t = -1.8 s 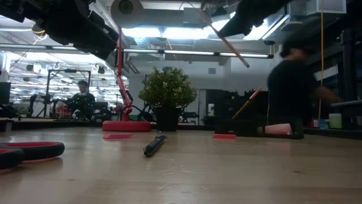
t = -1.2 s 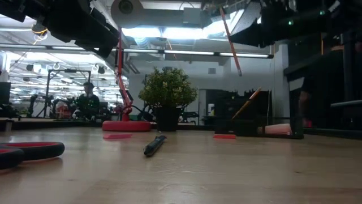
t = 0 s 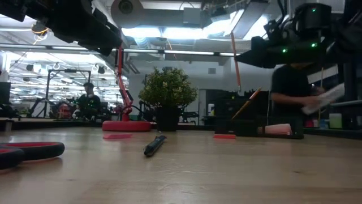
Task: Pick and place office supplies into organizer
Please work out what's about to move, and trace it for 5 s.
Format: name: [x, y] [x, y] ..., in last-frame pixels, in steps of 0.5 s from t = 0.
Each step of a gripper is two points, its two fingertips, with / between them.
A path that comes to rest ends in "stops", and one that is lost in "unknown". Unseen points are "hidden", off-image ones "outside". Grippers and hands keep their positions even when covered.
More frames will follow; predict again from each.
orange pencil: [236, 61] [231, 75] [228, 84] [228, 86] [227, 91] [226, 96] [224, 100] stops
robot's left gripper: [121, 44]/[120, 44] [121, 43]/[121, 43] [121, 43]/[121, 43] [121, 43]/[121, 43] [121, 43]/[121, 43] [121, 43]/[121, 43] [131, 38]/[130, 38] stops
robot's right gripper: [233, 61]/[234, 61] [227, 73]/[228, 73] [225, 84]/[226, 84] [225, 86]/[225, 86] [223, 84]/[225, 84] [223, 75]/[226, 76] [208, 60]/[211, 60] [200, 47]/[200, 48] [223, 75]/[223, 75] [226, 108]/[225, 108] [225, 126]/[223, 124]

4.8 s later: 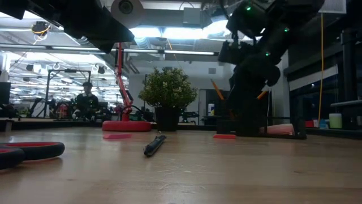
orange-red eraser: [225, 137] [225, 137] [225, 137] [225, 137] [225, 137] [225, 137] [225, 137] [227, 121] [230, 106] [234, 99] [240, 110]
robot's left gripper: [133, 38]/[133, 38] [133, 38]/[133, 38] [132, 40]/[132, 40] [132, 41]/[131, 41] [132, 41]/[131, 41] [132, 41]/[131, 41] [132, 41]/[131, 41] [130, 46]/[130, 45] stops
robot's right gripper: [222, 115]/[221, 114] [221, 130]/[218, 126] [221, 132]/[218, 129] [224, 142]/[221, 139] [224, 143]/[221, 141] [223, 143]/[222, 142] [223, 143]/[222, 142] [221, 125]/[220, 125] [229, 100]/[228, 99] [232, 102]/[232, 101] [239, 116]/[239, 115]

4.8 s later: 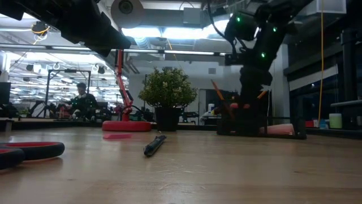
orange-red eraser: [240, 106] [240, 116] [240, 117] [240, 118] [240, 120] [239, 131] stops
robot's left gripper: [130, 46]/[129, 46] [130, 46]/[130, 46] [130, 46]/[130, 46] [130, 46]/[130, 46] [130, 46]/[130, 46] [130, 46]/[130, 46] [130, 46]/[130, 46] [130, 46]/[130, 46] [130, 46]/[129, 46] [135, 29]/[135, 29] [139, 21]/[139, 21]
robot's right gripper: [238, 110]/[238, 109] [236, 120]/[237, 118] [237, 120]/[237, 119] [237, 121]/[237, 120] [237, 121]/[238, 120] [237, 122]/[238, 120] [237, 120]/[238, 118] [222, 89]/[222, 89] [218, 39]/[218, 39] [219, 21]/[219, 21] [256, 0]/[255, 1]

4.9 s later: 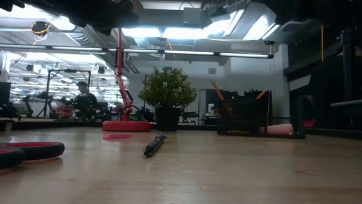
robot's left gripper: [139, 21]/[138, 21] [139, 21]/[139, 21] [141, 23]/[141, 23] [142, 51]/[142, 51] [138, 73]/[138, 73] [128, 89]/[128, 89] [126, 103]/[126, 104] [123, 104]/[126, 104] [119, 119]/[125, 120] [113, 137]/[119, 140] [115, 138]/[118, 140]
robot's right gripper: outside [255, 4]/[254, 5] [255, 5]/[254, 6] [255, 5]/[254, 6] [255, 4]/[254, 5] [255, 3]/[254, 4] [254, 8]/[253, 9] [254, 11]/[253, 12] stops

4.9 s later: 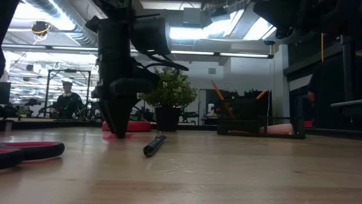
pink eraser: [118, 136] [119, 128] [121, 120] [140, 98] [170, 70] [195, 62] [211, 72] [228, 81] [233, 92] [235, 104] [231, 114]
robot's left gripper: [115, 138]/[118, 140] [114, 139]/[116, 140] [117, 125]/[118, 126] [141, 94]/[141, 94] [174, 67]/[173, 66] [197, 54]/[197, 53] [214, 67]/[215, 67] [229, 78]/[231, 78] [231, 90]/[233, 90] [234, 102]/[236, 102] [228, 111]/[230, 112]

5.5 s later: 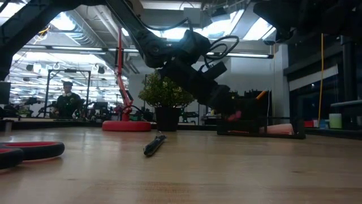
pink eraser: [234, 116] [237, 130] stops
robot's left gripper: [229, 108]/[233, 110] [233, 87]/[236, 88] [210, 39]/[210, 38] [186, 36]/[185, 36] [174, 20]/[174, 19] [178, 10]/[178, 10] [188, 24]/[188, 23] [152, 63]/[152, 63] [149, 73]/[156, 71] [135, 123]/[152, 123] [161, 132]/[178, 131]
robot's right gripper: [254, 12]/[253, 14] [254, 14]/[253, 15] [260, 12]/[259, 13] [262, 10]/[260, 11] [262, 8]/[260, 10] [262, 8]/[260, 10] [262, 12]/[260, 13] stops

